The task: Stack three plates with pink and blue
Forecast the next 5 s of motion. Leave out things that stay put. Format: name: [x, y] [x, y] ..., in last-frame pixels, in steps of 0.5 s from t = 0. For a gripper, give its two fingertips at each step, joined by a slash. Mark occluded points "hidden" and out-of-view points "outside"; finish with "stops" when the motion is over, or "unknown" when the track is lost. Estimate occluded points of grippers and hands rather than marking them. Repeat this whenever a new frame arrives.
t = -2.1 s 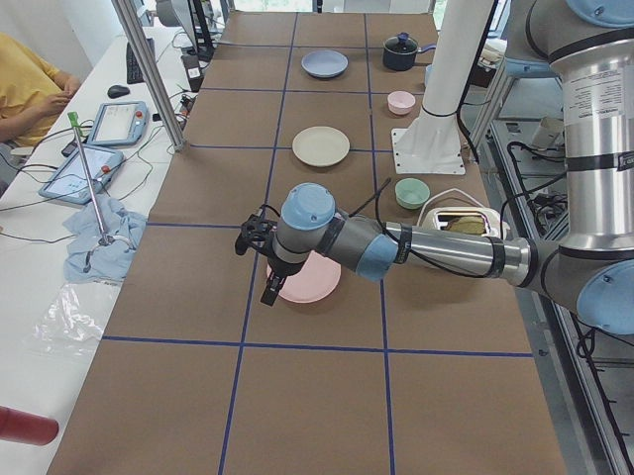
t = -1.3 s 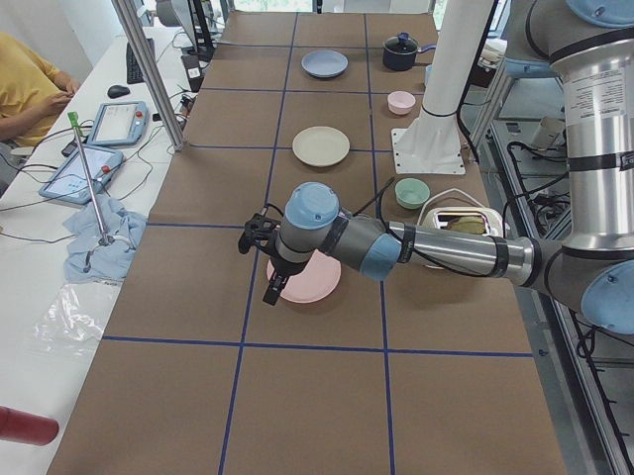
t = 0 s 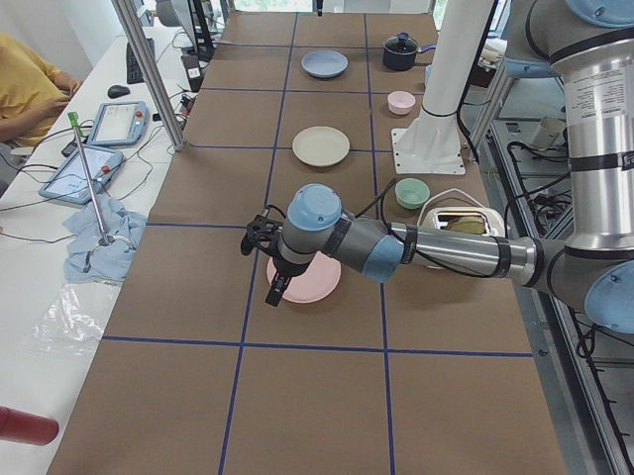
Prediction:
pink plate: [304, 275] [304, 275] [304, 275] [304, 275] [304, 274] [304, 270] [305, 266] [306, 261] [304, 242] [309, 202] [316, 161]
robot's left gripper: [272, 299]/[287, 268] [270, 297]/[285, 266] [271, 301]/[286, 270] [278, 299]/[293, 271] [288, 293]/[299, 266] [286, 308]/[295, 282] [292, 308]/[299, 283] [296, 300]/[298, 291] [299, 275]/[299, 274] [289, 233]/[289, 231] [301, 183]/[301, 182]
robot's right gripper: [322, 16]/[322, 8] [321, 17]/[321, 9] [317, 19]/[317, 12] [315, 22]/[314, 15] [314, 23]/[312, 16] [314, 25]/[312, 19] stops

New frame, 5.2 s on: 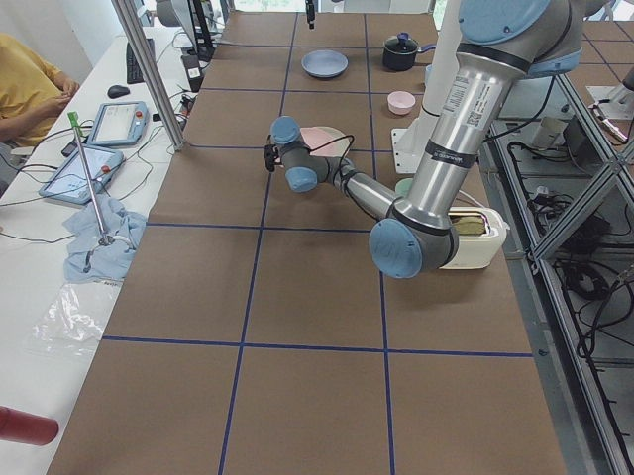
blue plate: [324, 63] [324, 63] [324, 63] [324, 63] [324, 63] [324, 63] [324, 63] [324, 63] [318, 72] [309, 83] [305, 98]
robot's left gripper: [307, 174]/[307, 172] [321, 162]/[320, 161] [326, 160]/[326, 159] [322, 157]/[320, 144] [314, 156]/[313, 133] [309, 159]/[310, 135] [308, 159]/[308, 135] [308, 159]/[308, 135] [308, 158]/[308, 134] [309, 158]/[309, 134] [306, 171]/[309, 147]
robot's right gripper: [314, 29]/[312, 23] [314, 29]/[312, 23] [314, 29]/[312, 23] [314, 30]/[313, 24] [314, 37]/[312, 32] [315, 47]/[314, 41] [318, 52]/[316, 47] [320, 56]/[319, 51] [319, 55]/[319, 54] [308, 56]/[308, 56] [314, 85]/[314, 85]

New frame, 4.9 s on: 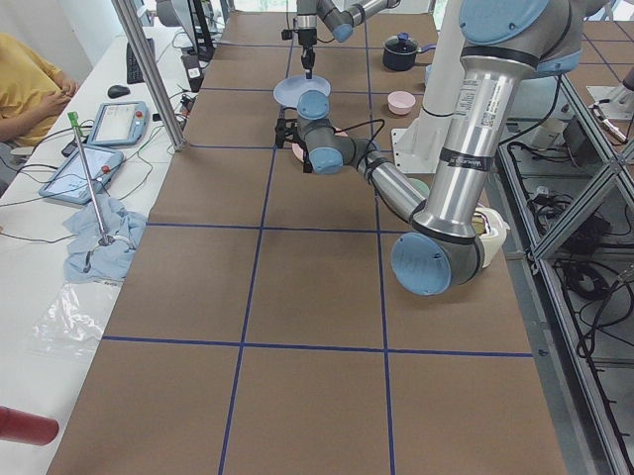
blue plate: [302, 92] [316, 119] [321, 131] [321, 134] [321, 141] stops
robot's left gripper: [308, 168]/[310, 144] [304, 175]/[307, 151] [304, 175]/[307, 151] [304, 175]/[307, 151] [304, 181]/[307, 157] [293, 211]/[302, 188] [267, 260]/[282, 237] [246, 305]/[262, 277] [240, 327]/[255, 295] stops
robot's right gripper: [310, 76]/[310, 76] [327, 109]/[327, 109] [331, 116]/[331, 115] [330, 117]/[332, 116] [319, 107]/[325, 101] [309, 76]/[313, 68] [307, 41]/[308, 34] [306, 24]/[307, 16] [308, 21]/[309, 14] stops

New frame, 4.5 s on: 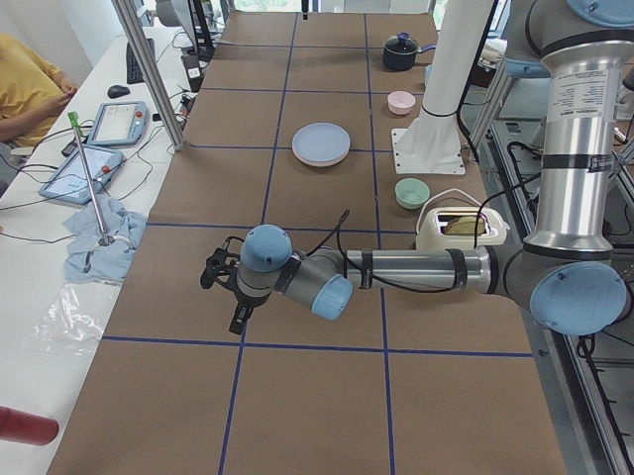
robot's left gripper: [239, 325]/[253, 293] [238, 325]/[254, 292] [234, 324]/[250, 292] [233, 325]/[249, 293] [234, 330]/[250, 298] [228, 326]/[244, 294] [223, 325]/[242, 295] [222, 326]/[240, 296] [217, 324]/[233, 292] [220, 332]/[235, 299] [218, 343]/[233, 310]

